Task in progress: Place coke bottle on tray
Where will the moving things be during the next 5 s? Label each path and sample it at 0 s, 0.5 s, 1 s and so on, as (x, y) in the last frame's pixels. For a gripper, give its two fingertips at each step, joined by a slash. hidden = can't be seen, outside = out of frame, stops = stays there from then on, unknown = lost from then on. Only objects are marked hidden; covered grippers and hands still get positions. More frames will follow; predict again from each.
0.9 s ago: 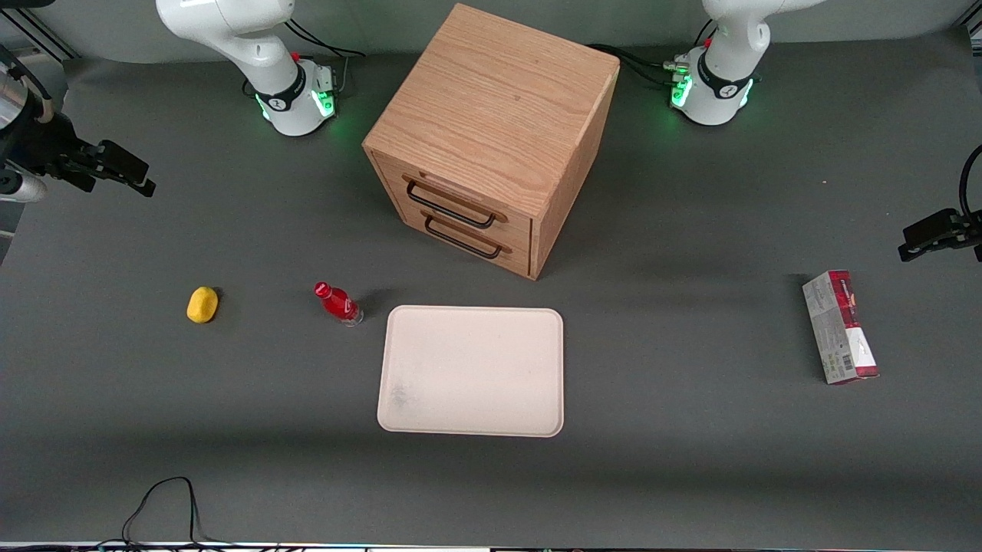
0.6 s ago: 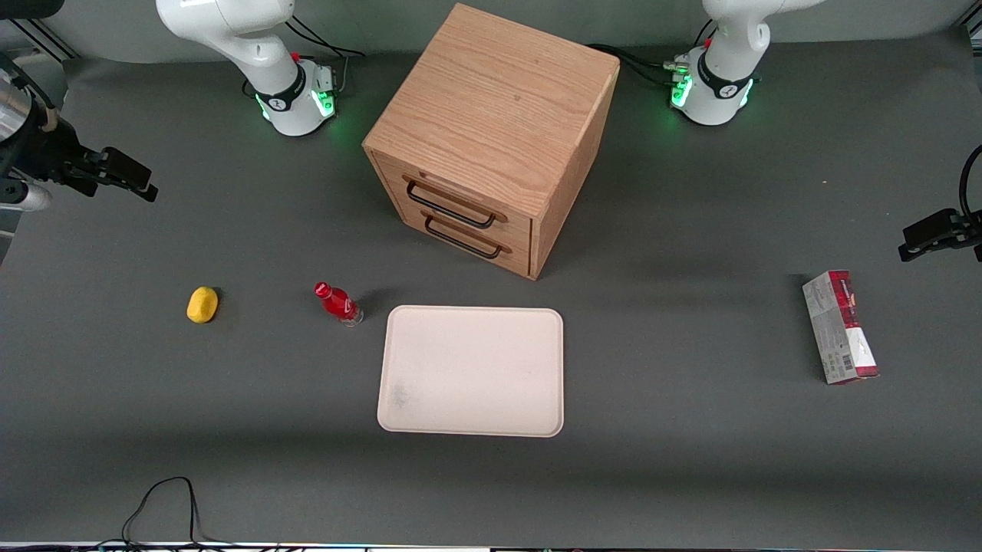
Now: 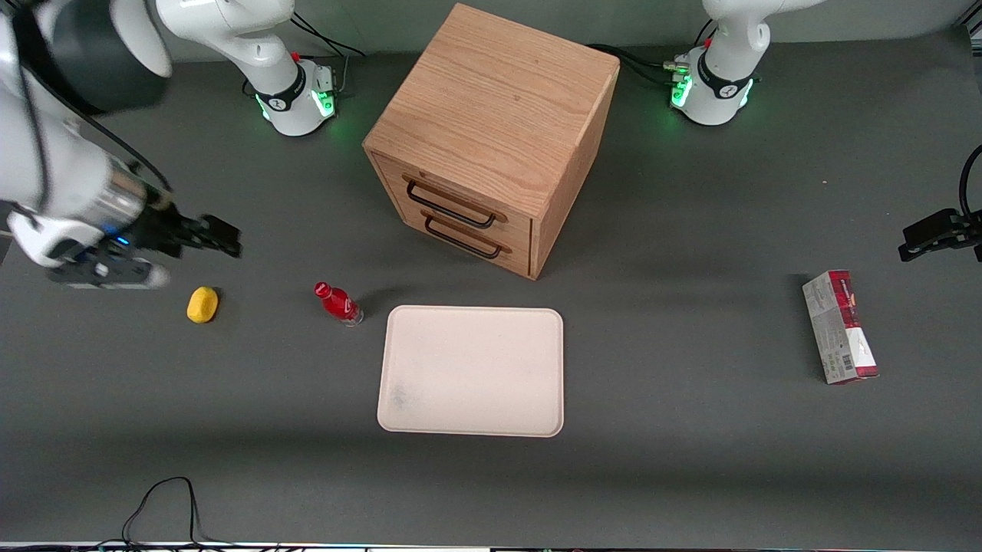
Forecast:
red coke bottle: (339, 304) (339, 304) (339, 304) (339, 304) (339, 308) (321, 316) (321, 340) (375, 382) (395, 391) stops
gripper: (186, 253)/(240, 253) (279, 310)/(326, 310) (304, 299)/(347, 298) (307, 296)/(347, 295) (321, 298)/(337, 297) (299, 305)/(316, 304) (282, 326)/(302, 325) (352, 374)/(370, 371) (378, 386)/(397, 383) (344, 388)/(393, 383) (219, 310)/(271, 314)

